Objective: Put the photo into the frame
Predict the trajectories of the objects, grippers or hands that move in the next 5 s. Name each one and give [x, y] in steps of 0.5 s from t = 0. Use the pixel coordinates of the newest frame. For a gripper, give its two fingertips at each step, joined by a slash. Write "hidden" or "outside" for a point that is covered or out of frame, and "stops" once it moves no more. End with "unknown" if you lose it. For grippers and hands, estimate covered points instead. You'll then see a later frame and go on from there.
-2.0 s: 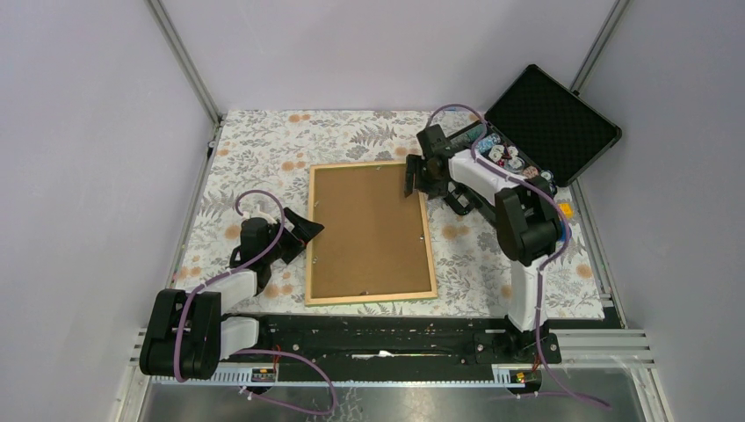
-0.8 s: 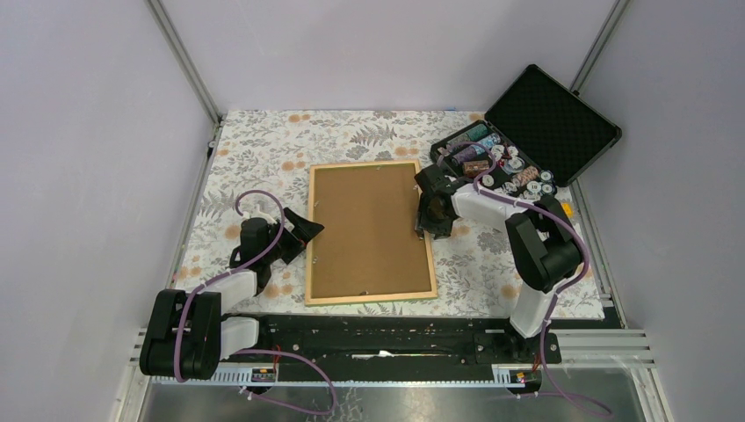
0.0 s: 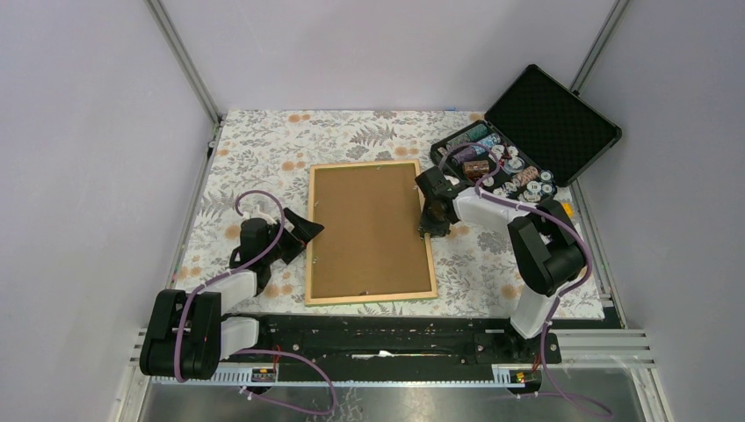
green-edged picture frame with photo: [368, 230] [368, 230] [366, 229] [364, 227] [363, 226] [363, 226] [363, 226] [363, 226] [362, 226] [359, 224] [352, 219]
robot's left gripper: [306, 243]/[322, 226] [306, 244]/[322, 227] [305, 245]/[321, 228] [302, 241]/[321, 225] [299, 253]/[326, 238] [299, 262]/[314, 255] [302, 261]/[311, 257] [302, 262]/[308, 259] [297, 258]/[304, 255] [290, 257]/[319, 242] [300, 262]/[327, 248]
robot's right gripper: [423, 233]/[429, 235] [423, 233]/[429, 235] [422, 231]/[428, 233] [420, 228]/[425, 229] [419, 227]/[424, 228] [419, 227]/[424, 228] [419, 227]/[424, 228] [419, 227]/[424, 228] [417, 228]/[422, 229] [415, 227]/[420, 228] [402, 211]/[412, 212]

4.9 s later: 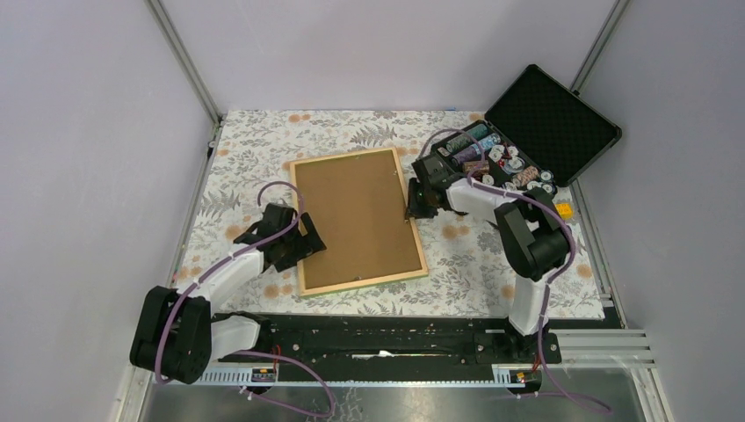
green-edged picture frame with photo: [353, 219] [345, 216] [341, 217] [342, 216] stops
robot's left gripper: [299, 262]/[325, 248] [318, 276]/[343, 264] [353, 282]/[376, 276] [359, 275]/[380, 272] [354, 273]/[375, 271] stops
robot's right gripper: [405, 216]/[413, 217] [381, 188]/[397, 188] [358, 171]/[375, 172] [380, 188]/[406, 189] [415, 216]/[430, 221] [412, 212]/[418, 213] [409, 199]/[418, 198] [406, 213]/[423, 214] [409, 219]/[418, 219] stops

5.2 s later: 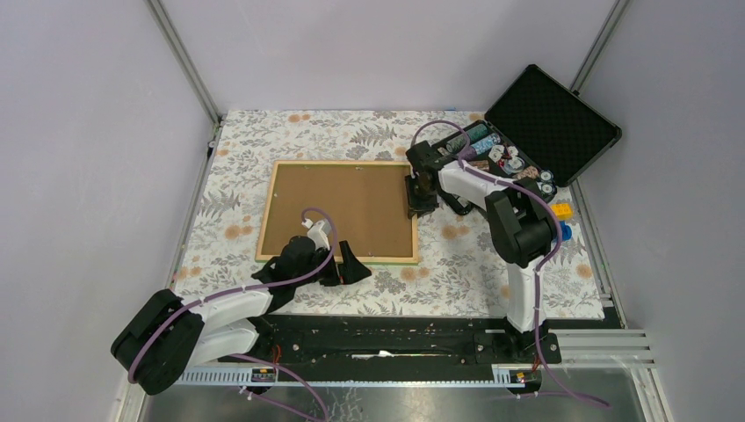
green-edged picture frame with photo: [341, 210] [341, 210] [341, 210] [341, 210] [341, 210] [341, 210] [344, 208] [346, 206] [347, 205] [347, 203] [340, 194]
robot's left gripper: [349, 273]/[370, 271] [349, 273]/[370, 271] [348, 274]/[369, 271] [338, 262]/[362, 254] [310, 265]/[333, 242] [290, 272]/[305, 241] [284, 276]/[294, 244] [305, 267]/[315, 237] [320, 248]/[322, 224] [321, 243]/[323, 222] [322, 228]/[324, 221]
robot's right gripper: [411, 216]/[417, 216] [402, 215]/[423, 214] [414, 230]/[439, 227] [412, 238]/[438, 231] [381, 270]/[398, 248] [369, 270]/[376, 247] [369, 258]/[369, 256] [363, 257]/[363, 257] [357, 251]/[357, 251] [354, 245]/[354, 245] [351, 238]/[351, 238]

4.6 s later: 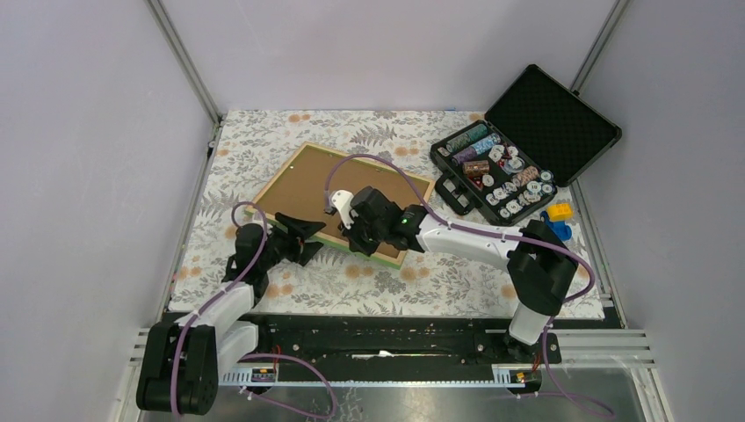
green-edged picture frame with photo: [347, 203] [338, 190] [329, 185] [323, 180] [320, 178] [315, 180] [311, 185] [309, 187] [309, 187] [323, 174] [345, 158]
robot's left gripper: [321, 241]/[323, 223] [321, 217]/[322, 214] [316, 205]/[319, 199] [308, 198]/[311, 192] [296, 189]/[300, 184] [292, 192]/[296, 186] [288, 194]/[292, 187] [287, 195]/[290, 188] [278, 199]/[293, 173] [248, 171]/[272, 145] [209, 157]/[239, 139]
robot's right gripper: [353, 245]/[353, 245] [350, 235]/[350, 235] [338, 244]/[355, 219] [370, 248]/[382, 210] [376, 256]/[389, 217] [363, 283]/[372, 246] [356, 259]/[367, 231] [355, 240]/[361, 228] [353, 230]/[356, 223] [349, 215]/[354, 208] [379, 172]/[386, 172]

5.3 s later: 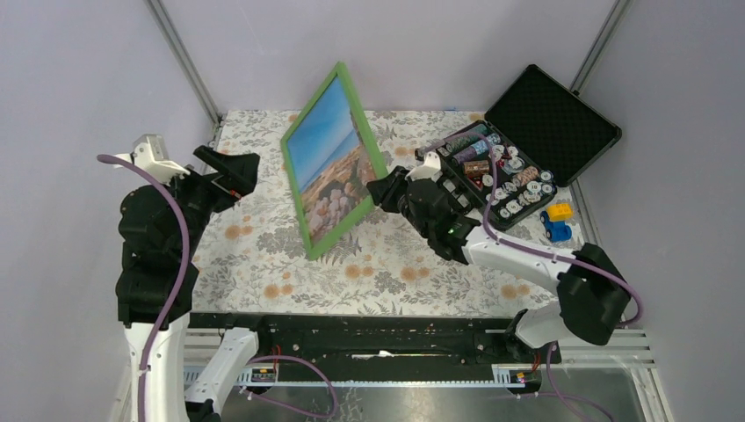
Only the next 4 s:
green-edged picture frame with photo: [333, 164] [325, 189] [300, 224] [296, 238] stops
robot's left gripper: [227, 170]/[256, 152] [239, 183]/[268, 167] [244, 183]/[273, 167] [250, 189]/[278, 173] [255, 188]/[283, 173] [256, 187]/[284, 172] [265, 187]/[292, 174] [273, 182]/[298, 172] [254, 181]/[282, 174]
robot's right gripper: [369, 184]/[375, 185] [386, 197]/[390, 198] [370, 205]/[373, 206] [367, 208]/[369, 210] [363, 209]/[369, 212] [373, 192]/[397, 189] [422, 186]/[453, 180] [456, 201]/[488, 196] [485, 211]/[519, 207]

